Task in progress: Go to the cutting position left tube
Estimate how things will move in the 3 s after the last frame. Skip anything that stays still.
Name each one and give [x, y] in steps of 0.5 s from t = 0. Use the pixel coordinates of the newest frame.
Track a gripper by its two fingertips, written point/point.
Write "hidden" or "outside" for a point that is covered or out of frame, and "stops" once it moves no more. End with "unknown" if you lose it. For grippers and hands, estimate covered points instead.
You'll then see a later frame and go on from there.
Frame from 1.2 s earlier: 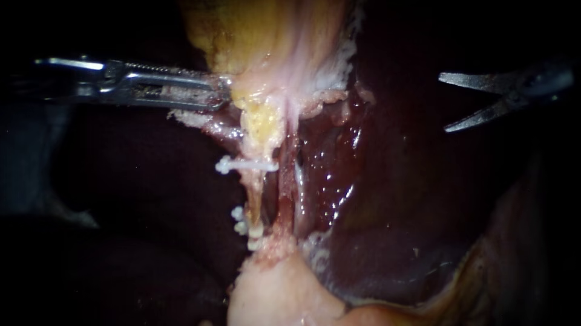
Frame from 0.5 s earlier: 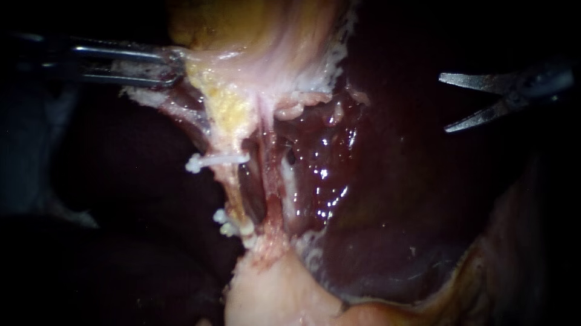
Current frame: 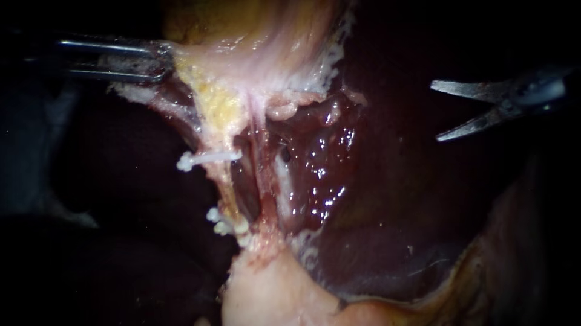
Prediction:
left gripper: [172, 50]/[168, 73] [174, 52]/[170, 74] [176, 53]/[171, 76] [178, 55]/[173, 78] [180, 56]/[175, 79] stops
right gripper: [431, 84]/[437, 139] [324, 159]/[328, 218] [264, 184]/[268, 240] [241, 175]/[238, 225] [220, 178]/[215, 224] [190, 187]/[187, 236] [161, 196]/[159, 248]

